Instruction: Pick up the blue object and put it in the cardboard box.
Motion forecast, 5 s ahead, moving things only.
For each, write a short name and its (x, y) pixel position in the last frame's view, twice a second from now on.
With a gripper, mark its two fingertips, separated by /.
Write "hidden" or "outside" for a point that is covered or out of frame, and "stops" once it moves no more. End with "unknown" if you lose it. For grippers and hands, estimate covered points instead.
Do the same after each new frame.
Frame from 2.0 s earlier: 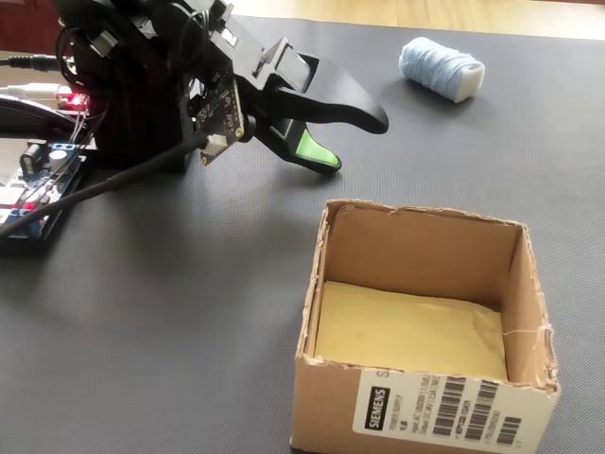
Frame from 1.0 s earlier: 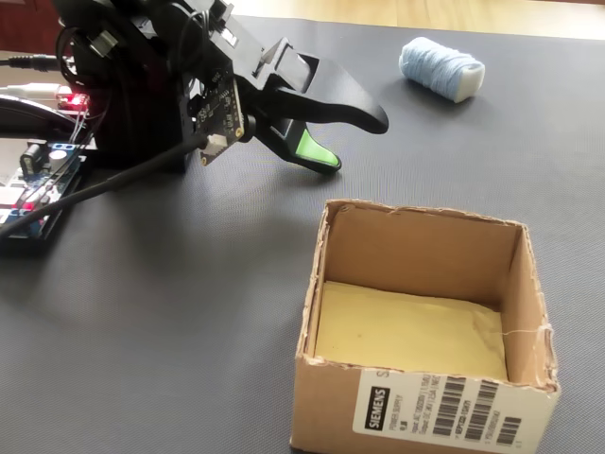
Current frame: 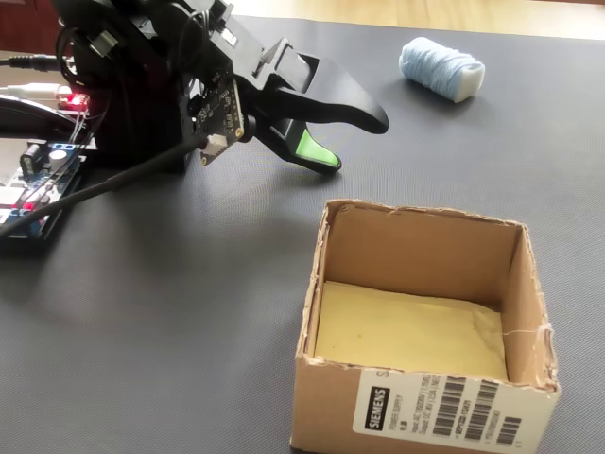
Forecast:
black robot gripper: (337, 167)/(385, 128) (337, 167)/(385, 128) (337, 167)/(385, 128) (337, 167)/(385, 128) (337, 167)/(385, 128) (334, 156)/(380, 110) (331, 142)/(374, 88) (333, 124)/(373, 65) (356, 94)/(396, 38) (379, 63)/(419, 11) (404, 53)/(447, 3)

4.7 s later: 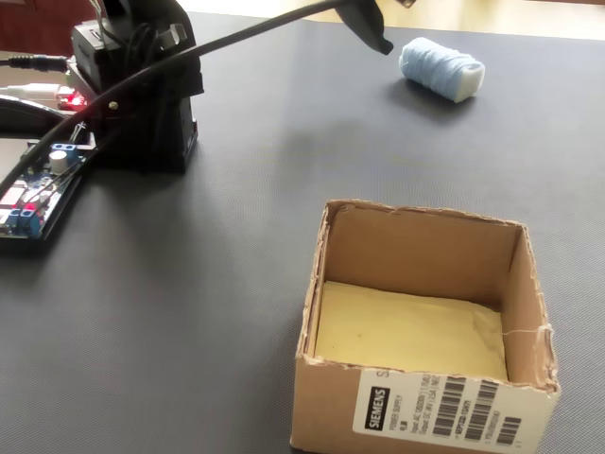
light blue yarn spool: (441, 69) (442, 69) (442, 69) (442, 68) (445, 54) (447, 41) (432, 49) (423, 93) (423, 165) (425, 252) (436, 334)
black robot gripper: (389, 51)/(428, 0) (410, 59)/(454, 12) (413, 86)/(458, 45) (414, 88)/(454, 50) (417, 75)/(457, 33) (420, 62)/(460, 16) (414, 72)/(456, 20) (405, 113)/(454, 74) (412, 184)/(456, 154) (418, 240)/(460, 215) (431, 227)/(478, 189)

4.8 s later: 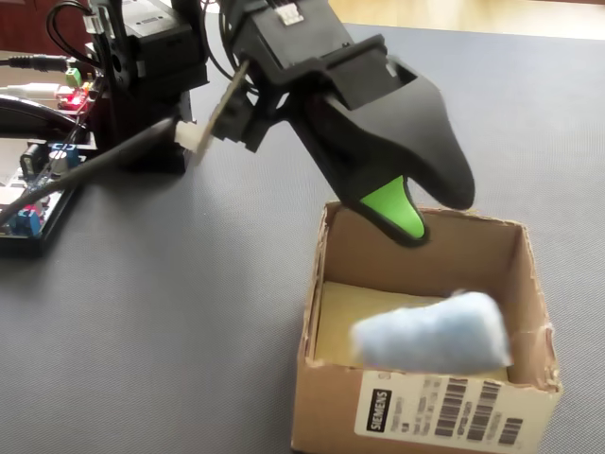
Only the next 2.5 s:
light blue yarn spool: (432, 337) (442, 329) stops
black robot gripper: (420, 240)/(463, 204) (448, 208)/(499, 166) (448, 123)/(505, 63) (369, 151)/(416, 96) (355, 160)/(403, 107) (341, 169)/(391, 118)

